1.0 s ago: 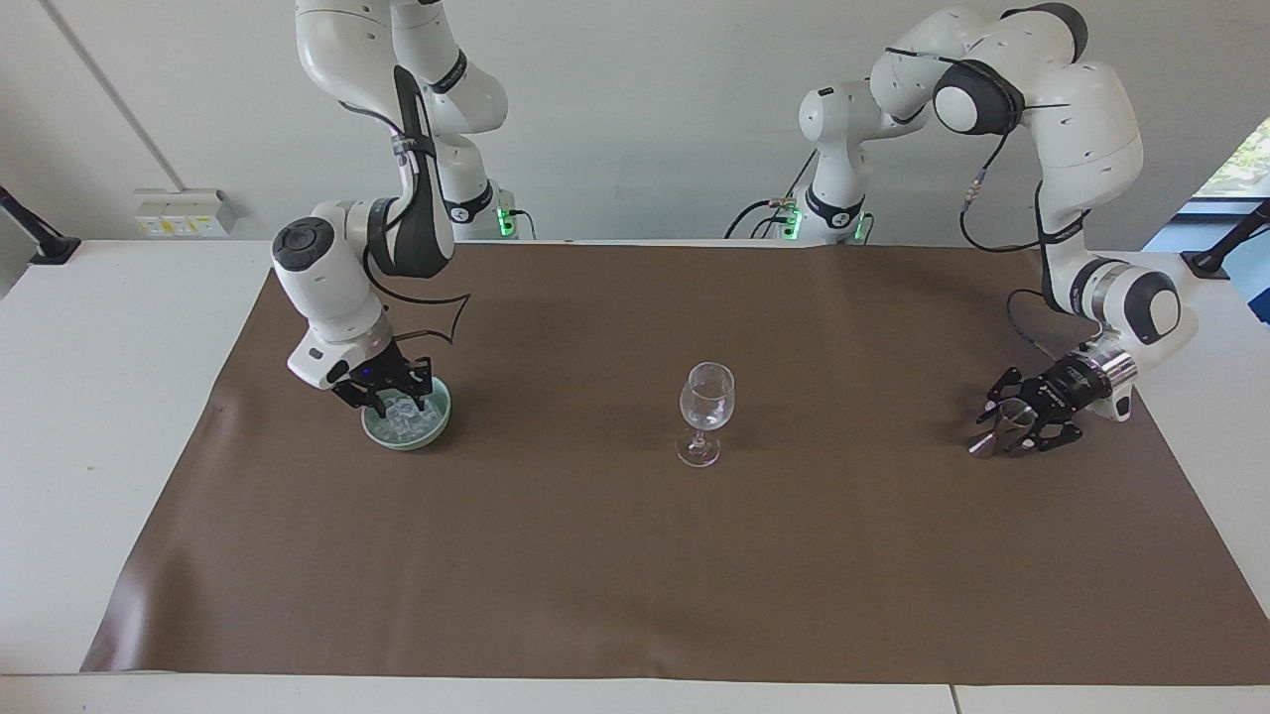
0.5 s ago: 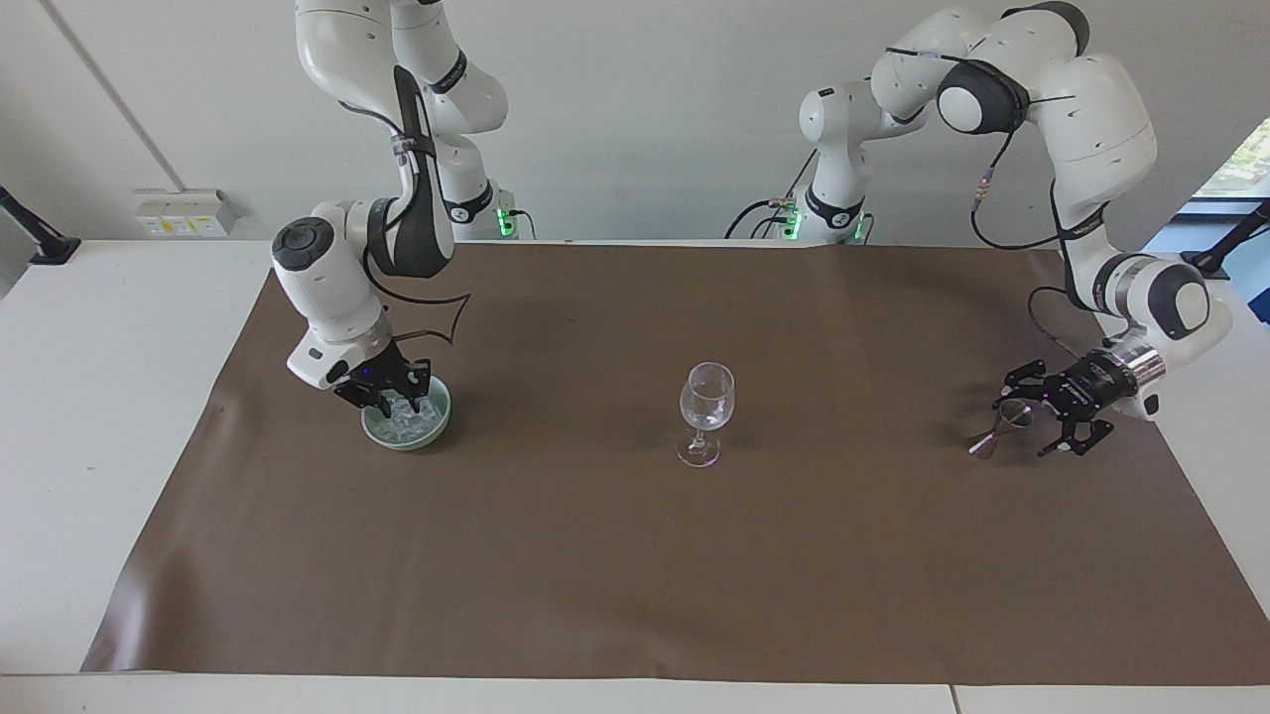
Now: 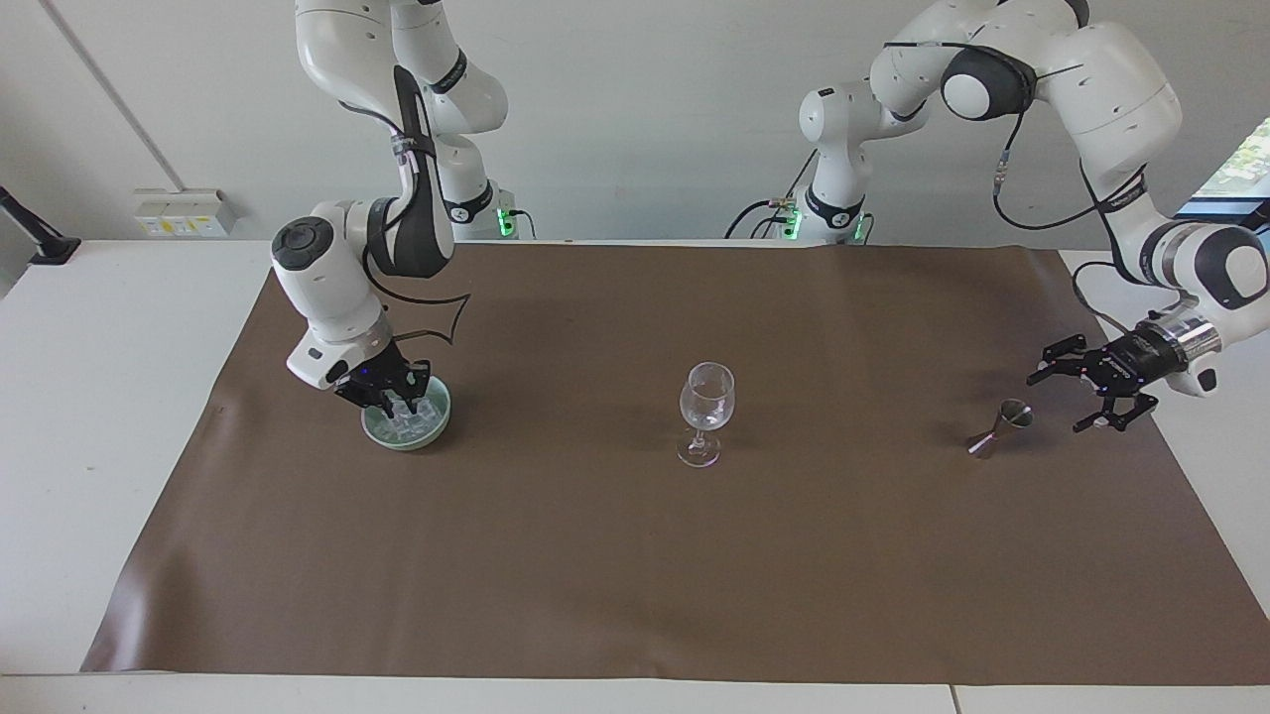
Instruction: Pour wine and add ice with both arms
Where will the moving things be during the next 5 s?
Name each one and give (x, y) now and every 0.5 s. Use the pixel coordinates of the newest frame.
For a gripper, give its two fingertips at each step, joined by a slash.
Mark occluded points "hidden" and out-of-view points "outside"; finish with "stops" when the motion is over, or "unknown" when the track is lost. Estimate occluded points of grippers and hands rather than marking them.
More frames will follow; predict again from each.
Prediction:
clear ice cube: (401, 407) (397, 405) (387, 387) (440, 362) (541, 336) (616, 337) (678, 351) (700, 367) (704, 370) stops
robot's left gripper: (1078, 426)/(1034, 384) (1108, 380)/(1068, 340) (1061, 342)/(1050, 311) (1014, 309)/(1048, 293) (1020, 285)/(1082, 284) (1014, 240)/(1087, 242) (1015, 211)/(1089, 214) (1001, 212)/(1074, 216) (1011, 208)/(1080, 209) (1018, 208)/(1088, 208) (1027, 211)/(1099, 209)
robot's right gripper: (393, 413)/(413, 410) (390, 414)/(409, 411) (375, 394)/(396, 392) (399, 362)/(421, 362) (517, 337)/(539, 339) (625, 346)/(646, 348) (676, 357)/(696, 358) (693, 371)/(713, 373) (696, 375)/(716, 377) stops

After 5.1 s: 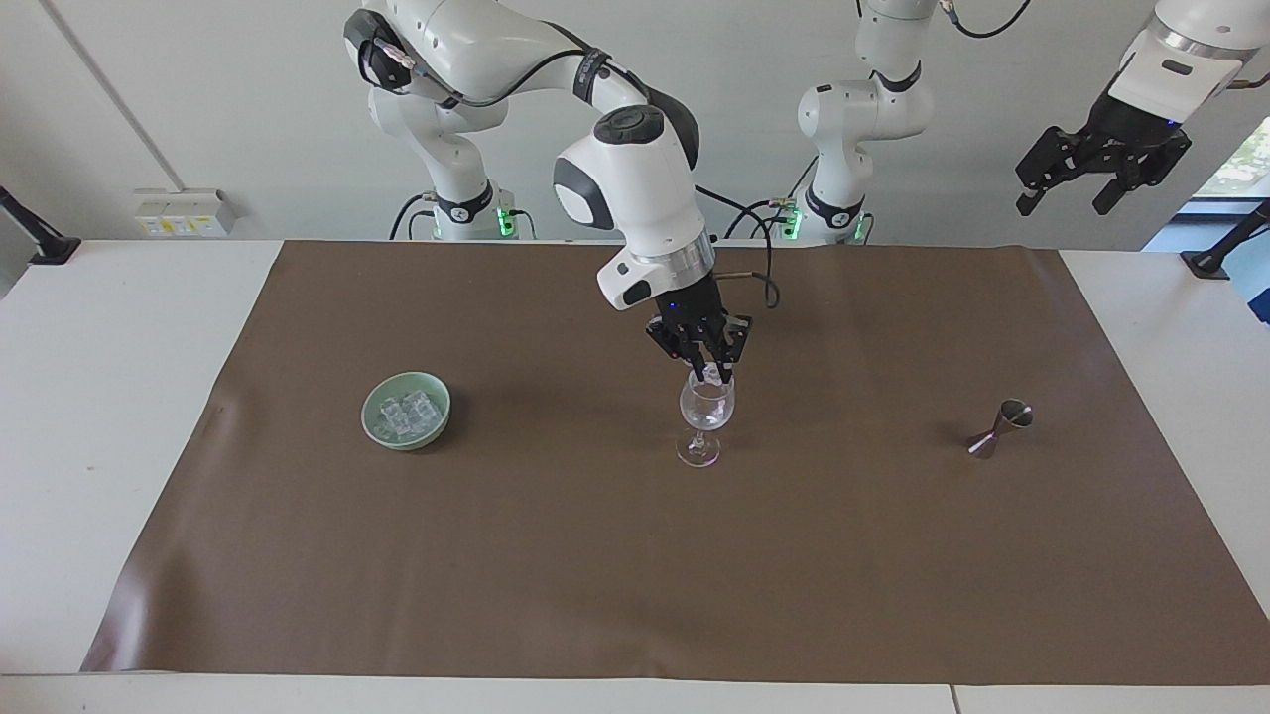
clear ice cube: (712, 373) (707, 408) stops
robot's left gripper: (1029, 208)/(1100, 206) (1036, 80)/(1113, 79) (1021, 75)/(1094, 74) (1018, 74)/(1092, 74) (1018, 93)/(1092, 92) (1024, 193)/(1096, 192) (1024, 240)/(1094, 239) (1011, 244)/(1080, 243) stops
robot's right gripper: (703, 378)/(725, 379) (696, 377)/(733, 379) (679, 373)/(741, 376) (594, 403)/(661, 409) (519, 405)/(588, 416) (456, 378)/(526, 393) (370, 344)/(442, 356) (320, 295)/(394, 302) (291, 268)/(363, 272) (273, 259)/(342, 265) (275, 259)/(344, 265)

